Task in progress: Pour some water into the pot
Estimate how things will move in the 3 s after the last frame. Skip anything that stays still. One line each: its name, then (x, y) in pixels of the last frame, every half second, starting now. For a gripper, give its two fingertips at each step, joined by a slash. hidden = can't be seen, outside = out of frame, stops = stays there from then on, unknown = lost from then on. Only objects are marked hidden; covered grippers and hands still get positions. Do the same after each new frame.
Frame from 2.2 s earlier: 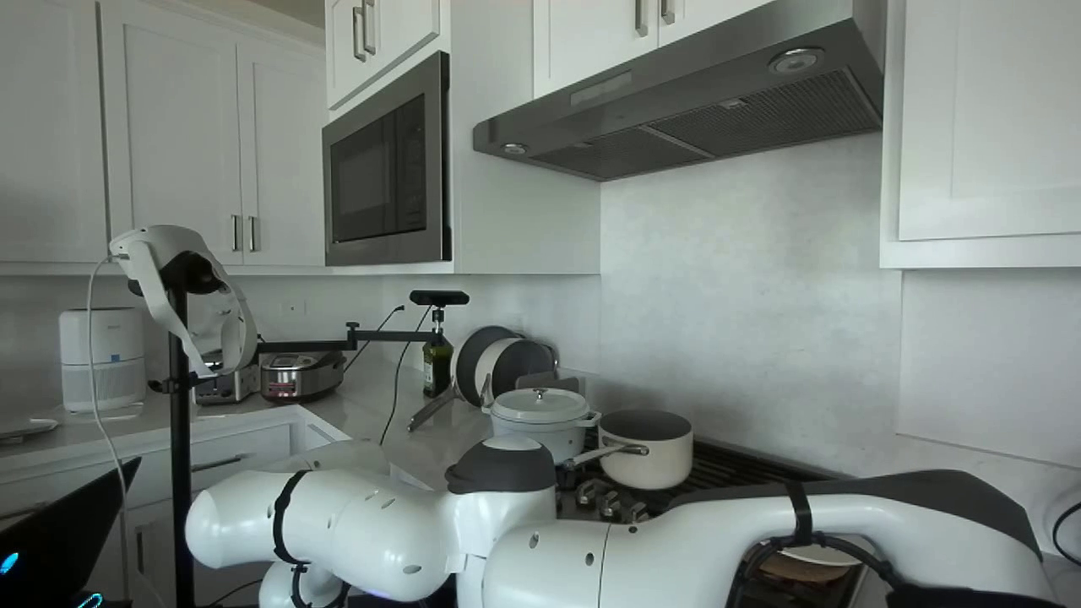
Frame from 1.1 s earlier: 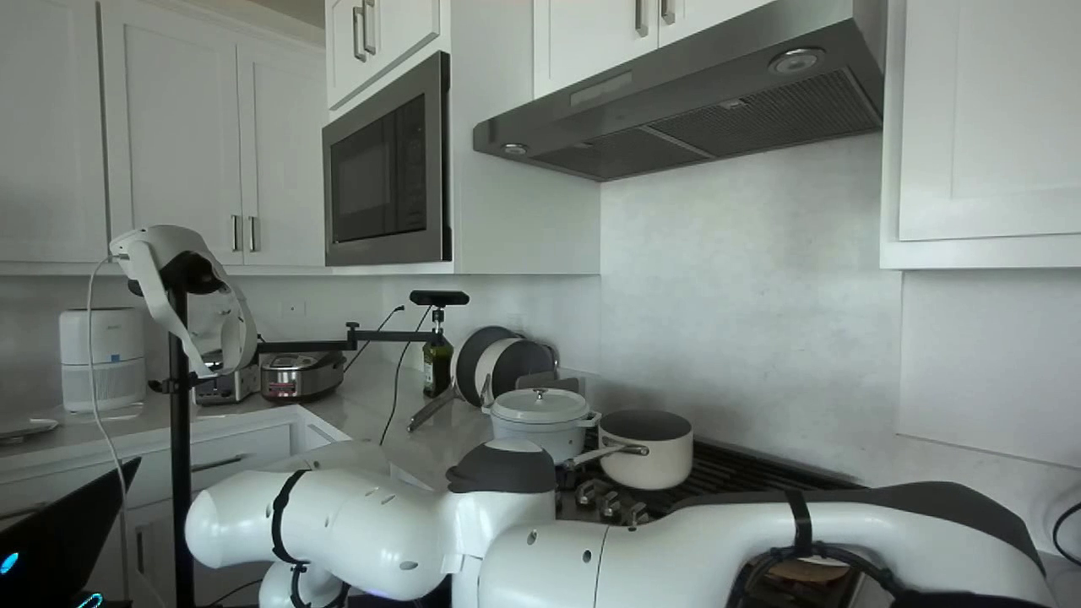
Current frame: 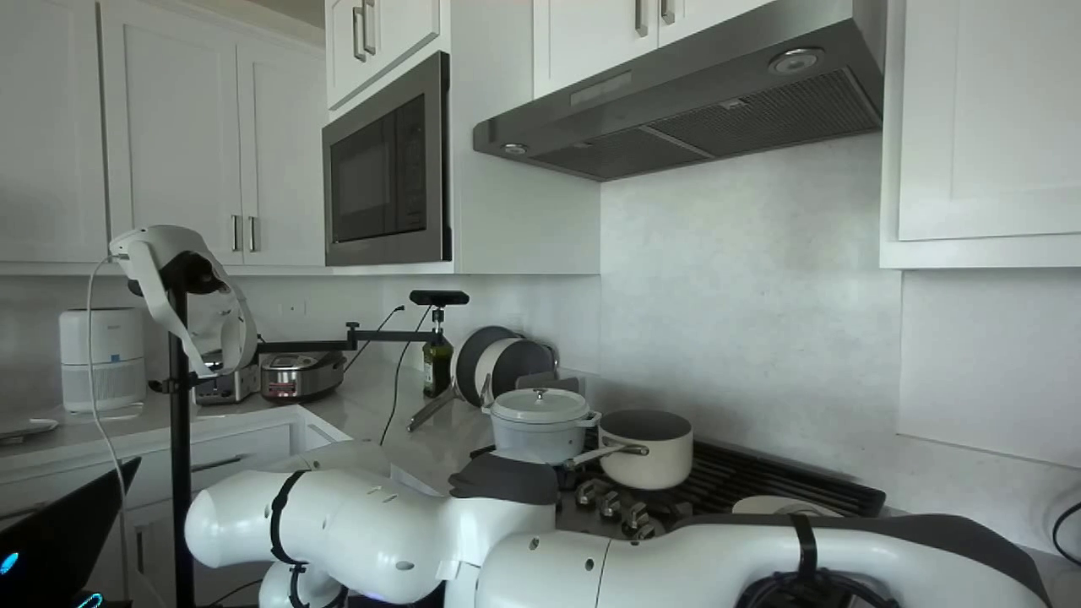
gripper: outside outside outside outside outside outside outside/(983, 595)

